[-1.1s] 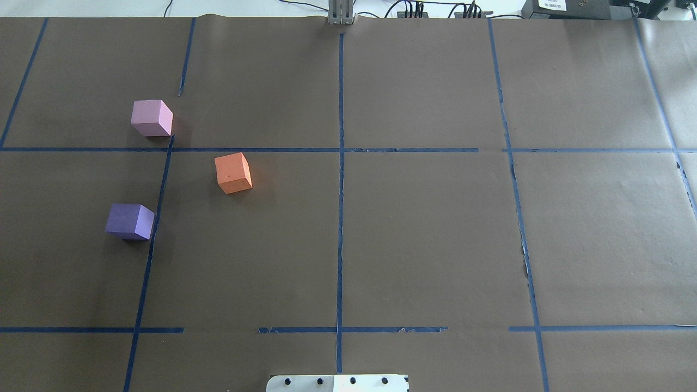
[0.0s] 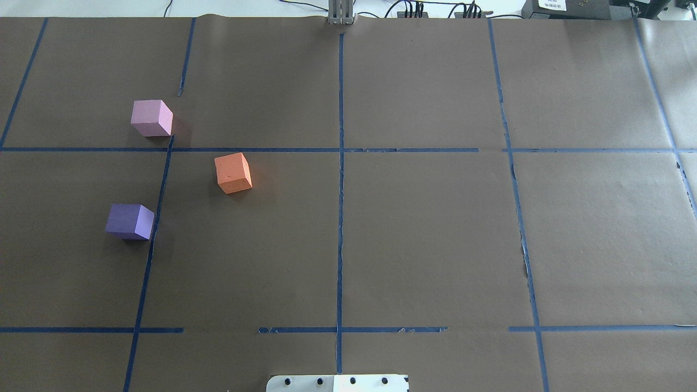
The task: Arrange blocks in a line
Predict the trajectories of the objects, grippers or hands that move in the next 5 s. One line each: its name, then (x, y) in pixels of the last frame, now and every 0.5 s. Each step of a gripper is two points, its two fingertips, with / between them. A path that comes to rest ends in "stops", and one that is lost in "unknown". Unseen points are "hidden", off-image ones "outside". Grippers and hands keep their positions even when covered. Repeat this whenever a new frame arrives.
orange block: (233, 173) (233, 173) (233, 173) (233, 173) (233, 173) (233, 173) (233, 173) (227, 166) (218, 155) (187, 140) (146, 133)
robot's left gripper: outside (56, 102)/(104, 98) (162, 138)/(206, 135) (195, 164)/(236, 162) (203, 175)/(244, 173) (211, 172)/(251, 169) (211, 171)/(250, 168) (217, 171)/(245, 169) (215, 158)/(237, 156) (179, 131)/(202, 132) (132, 127)/(154, 130)

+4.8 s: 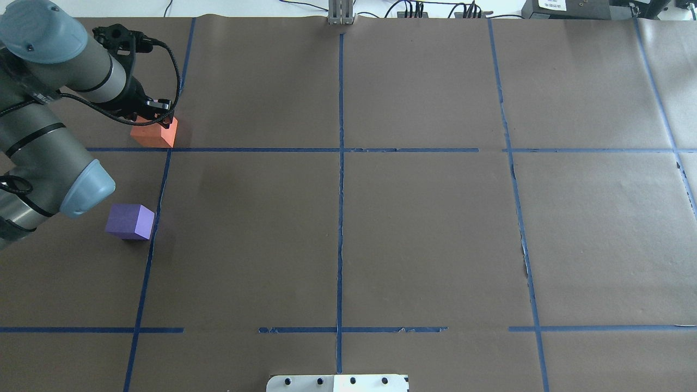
orange block: (155, 128) (134, 141) (134, 149) (135, 157) (137, 164) (141, 169) stops
robot's left gripper: (146, 122)/(169, 125) (123, 135)/(145, 138) (126, 144)/(147, 147) (125, 148)/(146, 150) (127, 158)/(148, 160) (129, 163)/(149, 164) (120, 162)/(157, 165) (116, 156)/(156, 159) (23, 93)/(68, 103) outside outside

